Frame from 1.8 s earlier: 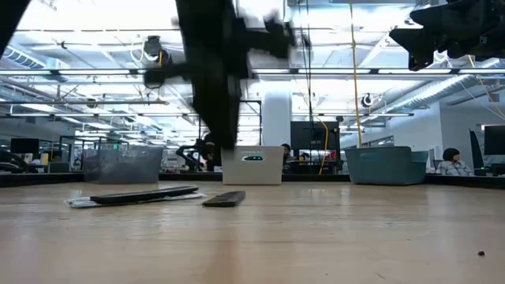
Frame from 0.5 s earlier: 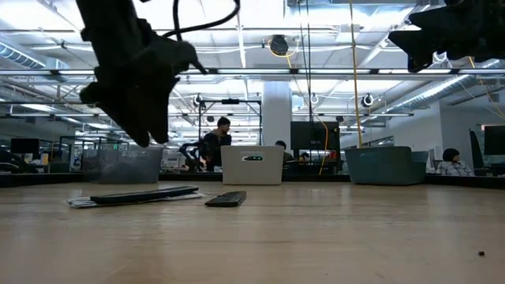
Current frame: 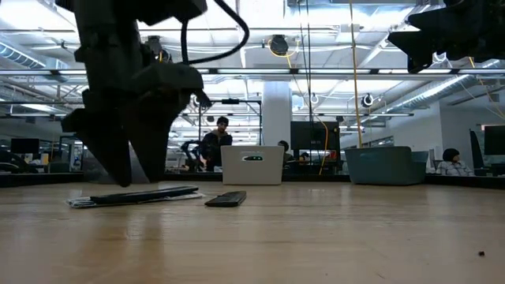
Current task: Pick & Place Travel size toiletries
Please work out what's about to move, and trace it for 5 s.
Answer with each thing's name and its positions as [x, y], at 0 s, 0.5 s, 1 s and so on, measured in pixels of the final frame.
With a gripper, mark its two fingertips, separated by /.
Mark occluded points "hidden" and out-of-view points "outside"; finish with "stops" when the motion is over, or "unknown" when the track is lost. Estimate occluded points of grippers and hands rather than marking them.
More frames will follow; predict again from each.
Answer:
black comb: [144, 195] [144, 195] [144, 195] [146, 195] [147, 195] [148, 192] [153, 180] [165, 162] [176, 143] [194, 127] [220, 113]
robot's left gripper: [132, 187]/[161, 182] [143, 174]/[172, 173] [144, 184]/[171, 193] [136, 197]/[163, 207] [145, 202]/[155, 205] [147, 196]/[155, 200] [150, 187]/[157, 189] [156, 165]/[163, 165] [176, 141]/[183, 140] [194, 129]/[200, 128] [227, 109]/[233, 106]

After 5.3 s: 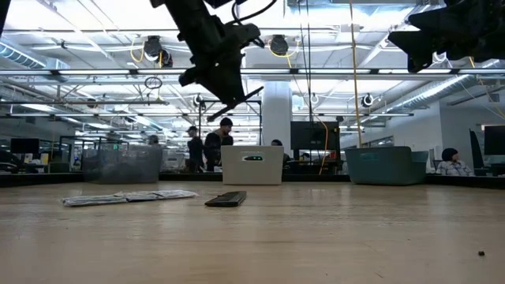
black comb: [235, 104] [241, 103] [248, 101] [250, 97] [261, 118] [253, 135] [250, 153] [250, 157] hidden hidden hidden
robot's left gripper: [237, 105]/[243, 102] [248, 101]/[254, 98] [249, 102]/[255, 99] [249, 88]/[254, 85] [261, 118]/[266, 115] [250, 137]/[255, 135] [251, 151]/[257, 149] [251, 153]/[257, 151] [248, 153]/[260, 151] [248, 151]/[263, 148] [245, 103]/[258, 96]

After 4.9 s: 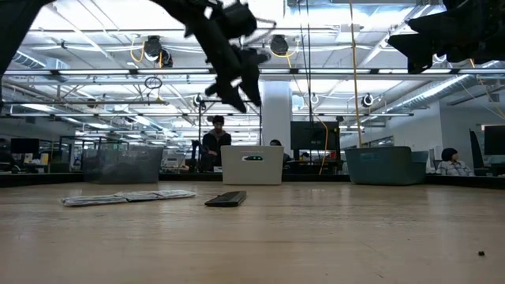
comb in clear plastic wrapper: [129, 198] [129, 198] [129, 198] [129, 198] [129, 198] [129, 198] [129, 198] [132, 198] [139, 199] [141, 198] [124, 187]
black comb: [226, 199] [226, 199] [226, 199] [226, 199] [226, 199] [226, 199] [226, 199] [226, 199] [226, 199] [233, 199] [251, 201]
robot's left gripper: [247, 115]/[260, 109] [230, 61]/[241, 50] [202, 36]/[212, 20] [185, 29]/[190, 16] [170, 103]/[174, 87] [153, 140]/[161, 136] [130, 178]/[145, 182] [135, 199]/[153, 202] [126, 216]/[144, 220] [140, 218]/[141, 218] [136, 179]/[136, 179]
robot's right gripper: [405, 38]/[388, 52] [405, 38]/[388, 51] [405, 38]/[388, 52] [411, 30]/[392, 44] [413, 30]/[395, 46] [410, 36]/[393, 51] stops

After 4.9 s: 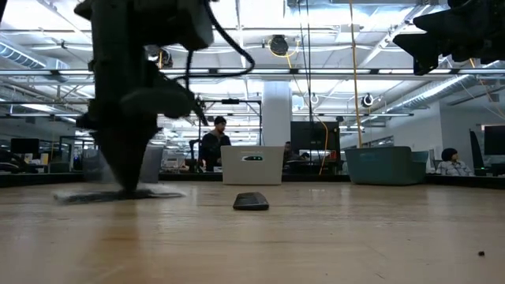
comb in clear plastic wrapper: [120, 195] [140, 156] [191, 123] [219, 108] [242, 96] [249, 96] [259, 132] [256, 154] hidden hidden hidden
robot's left gripper: [136, 190]/[136, 190] [151, 149]/[151, 149] [201, 112]/[201, 112] [234, 85]/[234, 85] [245, 84]/[245, 84] [250, 85]/[250, 85] [259, 122]/[259, 122] [258, 149]/[258, 149] [257, 150]/[259, 150] [261, 130]/[267, 127] [274, 36]/[277, 27]

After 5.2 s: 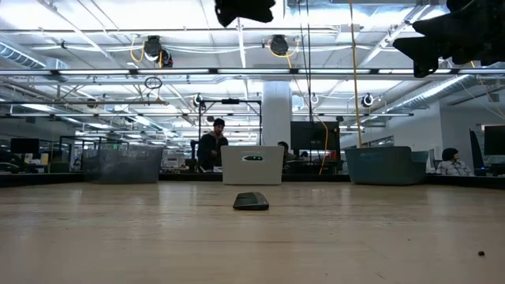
black comb: [251, 201] [251, 201] [251, 200] [256, 198] [264, 196] [264, 196] [264, 196] [264, 196] [287, 196] [277, 194] [277, 193]
robot's left gripper: [274, 20]/[275, 9] [271, 158]/[272, 161] [255, 190]/[256, 190] [262, 190]/[262, 190] [294, 177]/[294, 177] [254, 119]/[254, 119] [234, 162]/[234, 162] [219, 183]/[219, 183] [263, 212]/[263, 212] [268, 206]/[268, 206] [269, 209]/[269, 209]
robot's right gripper: [410, 40]/[393, 55] [410, 41]/[393, 55] [409, 41]/[392, 55] [407, 46]/[390, 60] [402, 53]/[386, 67] [362, 64]/[350, 73] [322, 129]/[308, 124] [306, 199]/[289, 185] [294, 211]/[276, 191] [280, 200]/[264, 179] [281, 200]/[267, 179]

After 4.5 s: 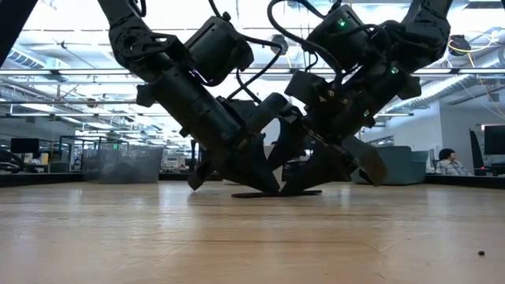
black comb: [277, 194] [277, 193] [276, 192] [271, 204] [281, 217] [282, 220] [282, 220] [263, 214] [258, 212] stops
robot's left gripper: [268, 206]/[268, 206] [269, 209]/[269, 209] [269, 210]/[269, 210] [269, 210]/[269, 210] [252, 199]/[252, 199] [254, 161]/[258, 155] [226, 207]/[262, 179] [269, 220]/[303, 186] [283, 205]/[312, 171] [284, 198]/[311, 161] [283, 193]/[309, 155]
robot's right gripper: [280, 200]/[264, 179] [281, 200]/[267, 179] [277, 196]/[266, 175] [273, 190]/[264, 170] [284, 150]/[267, 132] [325, 165]/[286, 144] [325, 215]/[283, 181] [294, 229]/[264, 195] [273, 224]/[252, 192] stops

